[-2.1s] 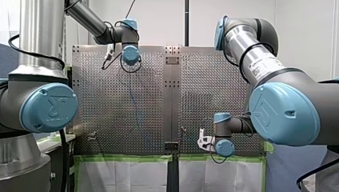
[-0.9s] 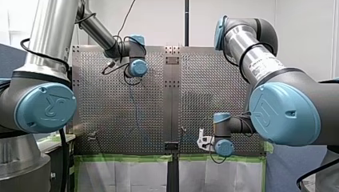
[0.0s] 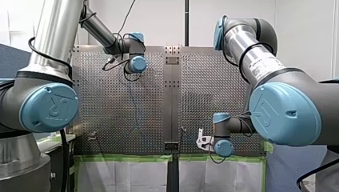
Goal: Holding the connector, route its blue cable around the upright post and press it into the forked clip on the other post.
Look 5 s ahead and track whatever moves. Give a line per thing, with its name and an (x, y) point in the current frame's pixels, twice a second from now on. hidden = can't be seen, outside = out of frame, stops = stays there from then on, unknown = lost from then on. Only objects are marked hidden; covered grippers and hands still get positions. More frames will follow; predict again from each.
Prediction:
robot's left gripper: (128, 69) (128, 70) (126, 73) (125, 77) (126, 88) (126, 97) (129, 97) (130, 102) (135, 116) (136, 118) (138, 120)

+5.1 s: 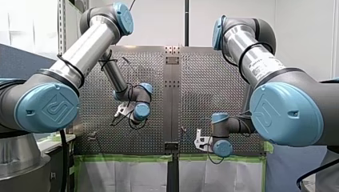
robot's left gripper: (137, 120) (136, 127) (136, 127) (138, 134) (140, 140) (147, 144) (152, 146) (157, 146) (157, 148) (161, 148) (164, 144)

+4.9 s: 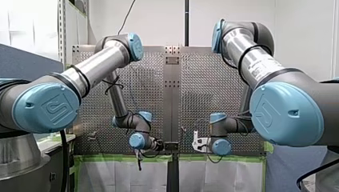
robot's left gripper: (162, 146) (166, 136) (168, 139) (177, 138) (171, 138) (165, 139) (160, 141) (164, 142) (163, 143) (157, 142) (153, 141)
robot's right gripper: (208, 142) (206, 147) (202, 145) (200, 145) (201, 144) (198, 143) stops

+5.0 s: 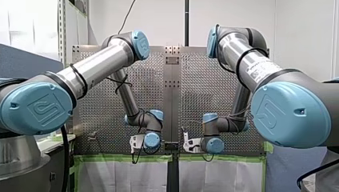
robot's left gripper: (153, 141) (154, 140) (156, 140) (156, 140) (157, 140) (158, 136) (161, 132) (167, 133) (167, 134) stops
robot's right gripper: (195, 143) (196, 143) (196, 143) (195, 143) (196, 143) (198, 143) (203, 142) (203, 139) (204, 138) (207, 128) (209, 134)

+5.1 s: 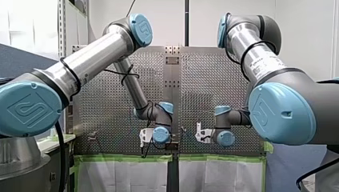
robot's right gripper: (210, 134) (211, 131) (211, 130) (215, 131) (216, 130) (216, 130) (216, 129) (220, 128) (221, 132) (221, 138) (221, 135)

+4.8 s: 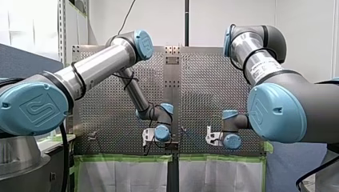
robot's left gripper: (166, 136) (165, 134) (164, 134) (164, 134) (164, 132) (163, 130) (162, 130) (162, 128) (162, 129) (165, 136) (170, 134)
robot's right gripper: (221, 137) (221, 133) (223, 132) (226, 139) (226, 135) (227, 131) (228, 127) (232, 126) (232, 127) (227, 128) (226, 129)

